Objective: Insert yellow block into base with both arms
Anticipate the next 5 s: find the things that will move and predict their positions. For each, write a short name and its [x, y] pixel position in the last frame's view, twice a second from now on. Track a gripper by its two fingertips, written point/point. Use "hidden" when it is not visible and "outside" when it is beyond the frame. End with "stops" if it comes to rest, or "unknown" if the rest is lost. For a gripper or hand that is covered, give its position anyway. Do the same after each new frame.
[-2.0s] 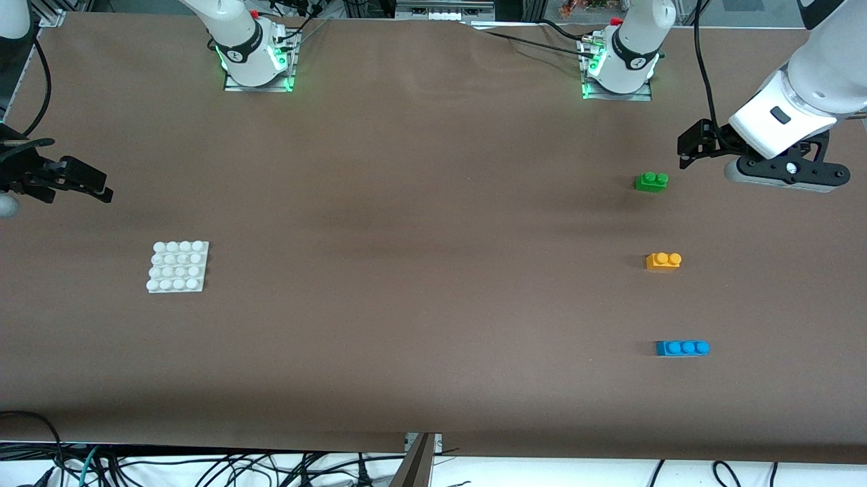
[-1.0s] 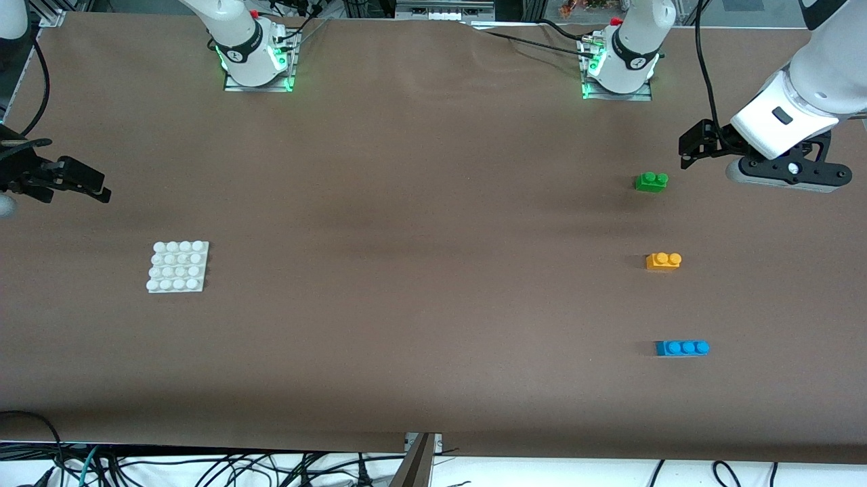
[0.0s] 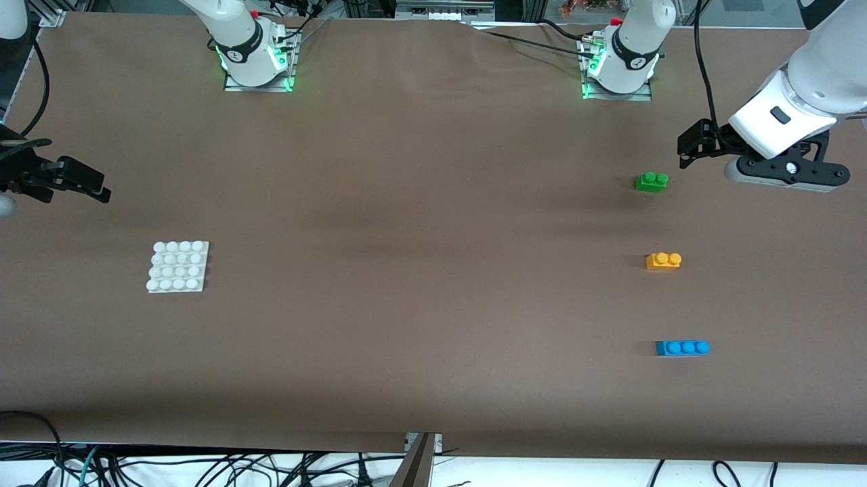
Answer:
robot's right gripper: [52, 197]/[105, 197] [52, 197]/[105, 197] [52, 197]/[105, 197] [52, 197]/[105, 197] [52, 197]/[105, 198] [51, 199]/[103, 200] [82, 220]/[129, 223] [100, 242]/[142, 247] [130, 251]/[168, 255] [139, 256]/[175, 261] [142, 259]/[178, 263]

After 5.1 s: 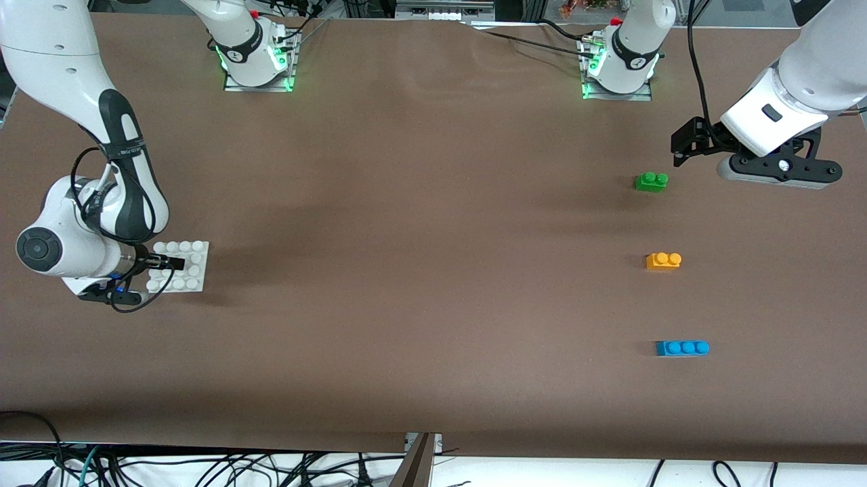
white studded base plate: [177, 266] [177, 266] [177, 266] [183, 267] [203, 270] [241, 270] [280, 270] [319, 269] [351, 267] [382, 262] [404, 257]
robot's right gripper: [142, 259]/[179, 264] [145, 260]/[181, 264] [149, 259]/[184, 263] [152, 260]/[187, 264] [179, 268]/[214, 269] [224, 272]/[259, 270] [266, 270]/[301, 270] [299, 267]/[334, 268] [332, 265]/[367, 266] [362, 259]/[396, 261] [381, 253]/[415, 255]

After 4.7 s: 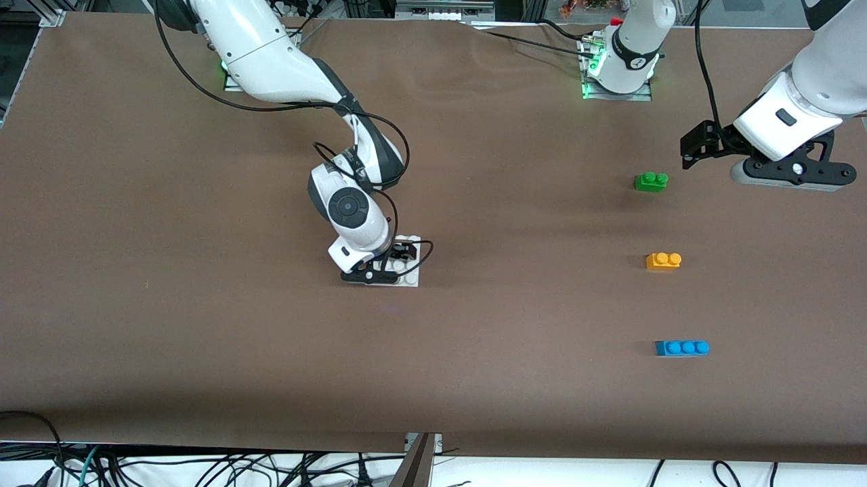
white studded base plate: [393, 261] [413, 253] [421, 249] stops
robot's right gripper: [370, 258]/[404, 259] [391, 250]/[425, 250] [398, 247]/[432, 247] [399, 248]/[433, 247] [404, 249]/[439, 248] [402, 264]/[439, 264] [354, 289]/[394, 288] [270, 302]/[314, 299] [201, 302]/[249, 301] [127, 300]/[177, 304] [47, 265]/[98, 270]

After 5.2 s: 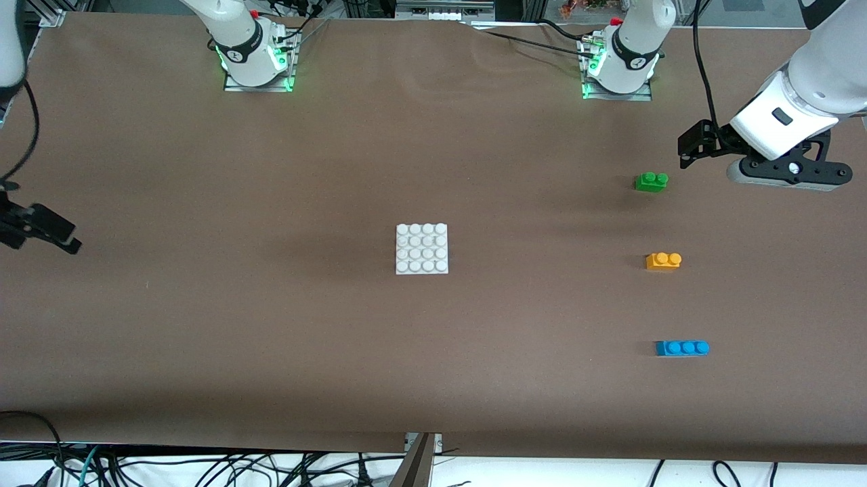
robot's left gripper: [684, 163]/[740, 168] [686, 163]/[742, 168] [693, 166]/[749, 170] [707, 183]/[759, 183] [691, 196]/[739, 195] [665, 213]/[707, 213] [650, 236]/[688, 235] [652, 249]/[688, 249] [647, 254]/[682, 254] stops
robot's right gripper: [22, 243]/[74, 248] outside/[53, 218] [2, 214]/[57, 218] stops

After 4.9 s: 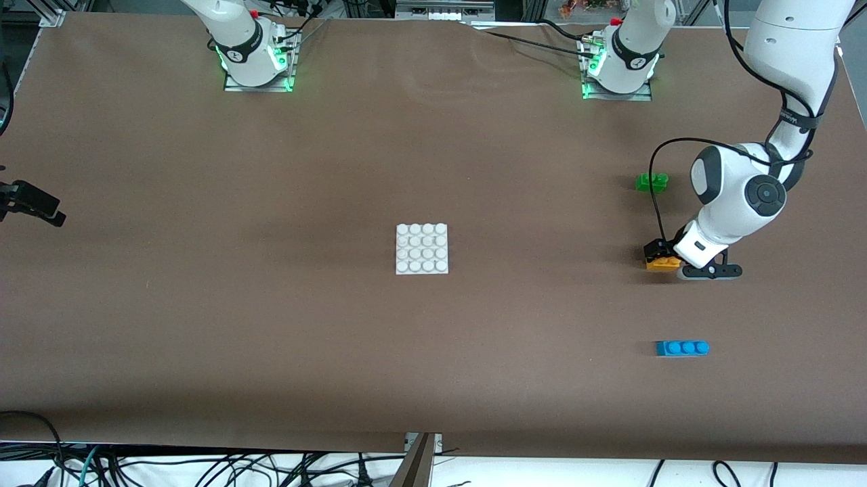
yellow block: [662, 261] [662, 261] [662, 261] [619, 248] [524, 234] hidden hidden hidden [425, 238] stops
robot's left gripper: [649, 258]/[683, 258] [650, 260]/[677, 260] [652, 262]/[677, 262] [609, 246]/[634, 247] [509, 232]/[536, 230] [446, 228]/[472, 222] [426, 241]/[452, 236] [416, 240]/[441, 235] [413, 239]/[438, 235] stops

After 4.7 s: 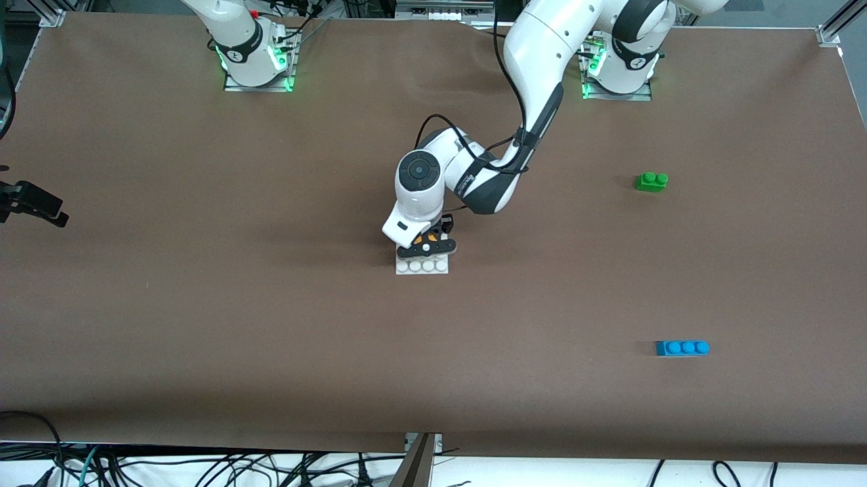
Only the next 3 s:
robot's left gripper: [409, 238]/[434, 234] [409, 238]/[434, 234] [404, 240]/[439, 235] [413, 245]/[452, 238] [510, 227]/[556, 217] [671, 175]/[721, 165] [682, 159]/[732, 149]

